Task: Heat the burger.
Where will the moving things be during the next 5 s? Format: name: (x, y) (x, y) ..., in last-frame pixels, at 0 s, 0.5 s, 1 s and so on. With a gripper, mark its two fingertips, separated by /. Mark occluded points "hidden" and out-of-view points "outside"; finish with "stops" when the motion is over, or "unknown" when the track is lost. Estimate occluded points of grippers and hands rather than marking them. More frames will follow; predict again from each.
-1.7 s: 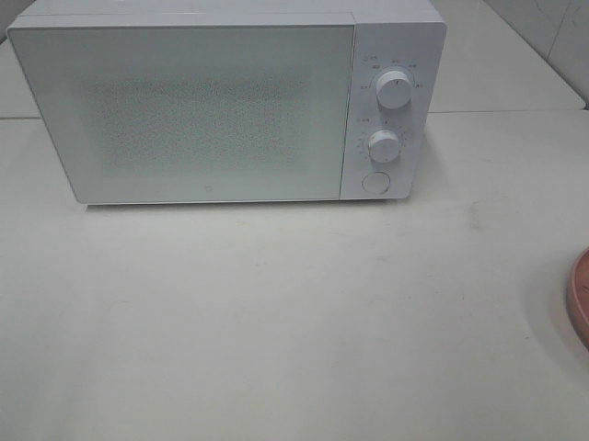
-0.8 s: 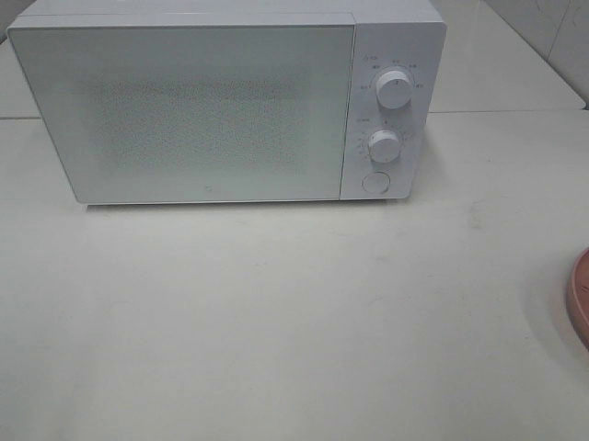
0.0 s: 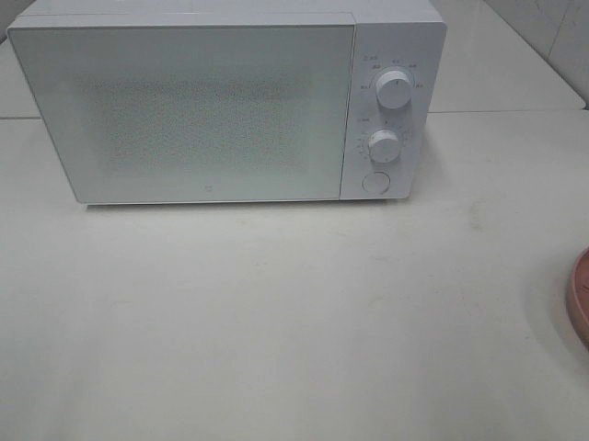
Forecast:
black robot gripper: outside (563, 145)/(570, 141) (532, 140)/(539, 136) (485, 126)/(491, 122) (455, 118)/(462, 113) (443, 135)/(450, 130) (412, 174)/(419, 170) (398, 195)/(405, 192) (408, 199)/(414, 195) (422, 201)/(425, 196) (418, 200)/(421, 194)

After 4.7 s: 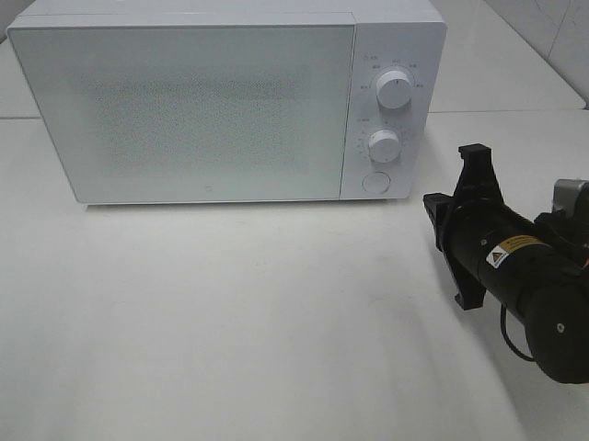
white microwave door: (193, 115) (193, 115) (193, 115) (193, 115) (193, 115) (193, 115) (193, 115) (193, 115) (170, 161) (125, 197) (123, 197)
black robot gripper: (427, 202)/(430, 197) (412, 198)/(414, 193) (396, 194)/(399, 189) (383, 191)/(386, 185) (381, 188)/(383, 182) (376, 186)/(379, 180) (374, 185)/(376, 179) stops

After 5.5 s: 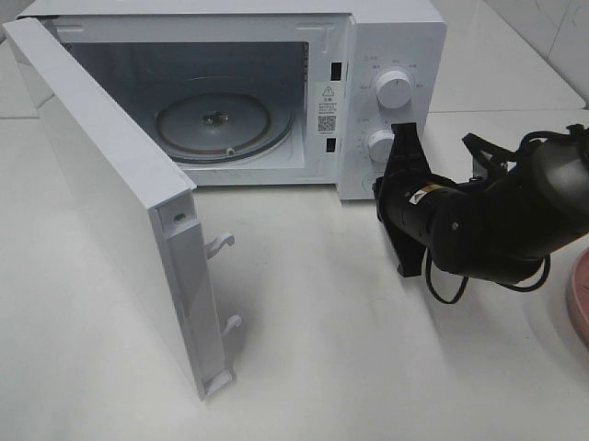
black robot gripper: (376, 188)/(379, 183) (364, 218)/(368, 213) (413, 235)/(419, 231) (456, 271)/(462, 268) (501, 301)/(515, 295) (529, 313)/(568, 293) (552, 318)/(587, 298) (544, 339)/(586, 318) (537, 344)/(579, 322) (537, 347)/(578, 325) (561, 345)/(578, 331)

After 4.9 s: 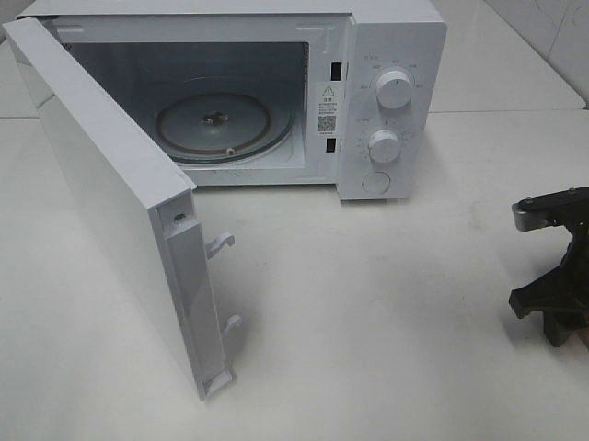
pink plate: (587, 303) hidden hidden hidden hidden hidden (587, 253) (587, 254) (587, 255) (554, 248) (507, 241)
burger: hidden hidden hidden hidden hidden hidden hidden hidden (587, 199) (550, 192) (488, 188)
black robot gripper: (556, 345)/(576, 330) (581, 344)/(587, 337) (587, 335)/(587, 330) (587, 332)/(587, 326) (587, 308)/(587, 302) (587, 285)/(587, 279) (587, 303)/(587, 296) (587, 315)/(587, 306) (587, 317)/(587, 306) (587, 300)/(587, 289) (557, 291)/(558, 280)

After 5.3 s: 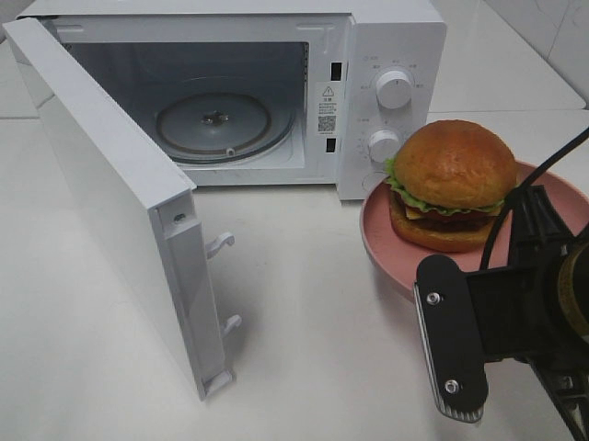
pink plate: (480, 237) (452, 241) (424, 244) (385, 243) (388, 249) (372, 234) (357, 219) (317, 203) (277, 183) (253, 165) (238, 159)
burger: (451, 186) (419, 191) (387, 197) (352, 199) (350, 209) (336, 194) (322, 180) (287, 166) (253, 148) (232, 132) (218, 128)
black robot gripper: (537, 286)/(538, 275) (517, 285)/(519, 274) (497, 285)/(499, 274) (465, 277)/(467, 266) (476, 278)/(478, 267) (457, 261)/(459, 250) (439, 244)/(441, 233) (394, 225)/(396, 215) (346, 203)/(348, 194) (312, 183)/(314, 174) (290, 174)/(292, 165)

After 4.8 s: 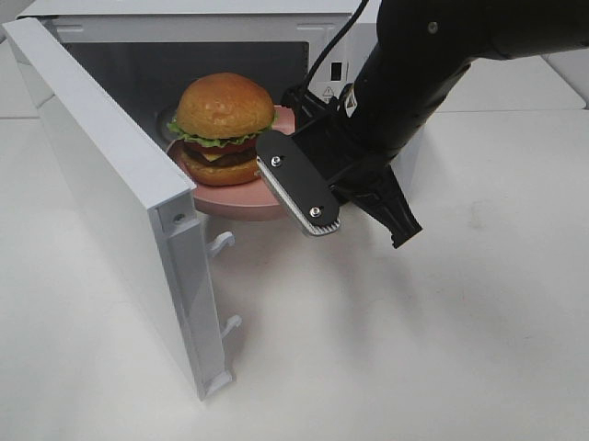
pink plate: (244, 161) (229, 156) (218, 149) (208, 139) (200, 130) (195, 122) (193, 119) (194, 121) stops
burger: (224, 130) (210, 126) (200, 118) (193, 107) (187, 96) (186, 86) (186, 83) (188, 87) stops
black robot gripper: (298, 176)/(300, 167) (278, 170)/(280, 161) (263, 161)/(265, 153) (251, 151)/(253, 144) (239, 142)/(241, 135) (231, 137)/(233, 130) (226, 137)/(228, 125) (229, 144)/(230, 121) (231, 151)/(232, 118) (257, 155)/(258, 112) (290, 156)/(291, 110)

